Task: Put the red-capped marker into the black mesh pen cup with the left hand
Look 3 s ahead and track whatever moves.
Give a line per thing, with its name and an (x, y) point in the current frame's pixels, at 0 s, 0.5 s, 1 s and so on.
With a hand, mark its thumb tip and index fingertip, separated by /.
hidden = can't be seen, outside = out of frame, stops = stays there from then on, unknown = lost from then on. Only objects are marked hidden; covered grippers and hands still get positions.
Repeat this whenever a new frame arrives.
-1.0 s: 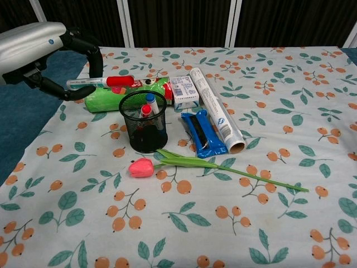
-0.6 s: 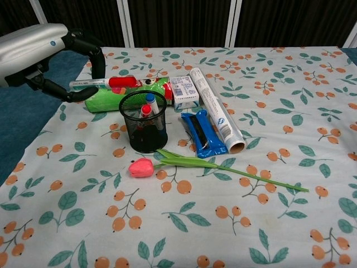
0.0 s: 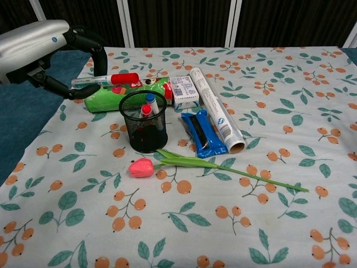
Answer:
red-capped marker: (105, 80) (126, 62) (151, 60) (164, 74) (162, 93) (160, 102) (159, 102)
left robot hand: (98, 87)/(100, 76) (116, 74)/(119, 65) (146, 70)/(145, 60) (160, 84)/(159, 75) (150, 97)/(157, 87) (139, 93)/(150, 75) (88, 84)/(99, 32)

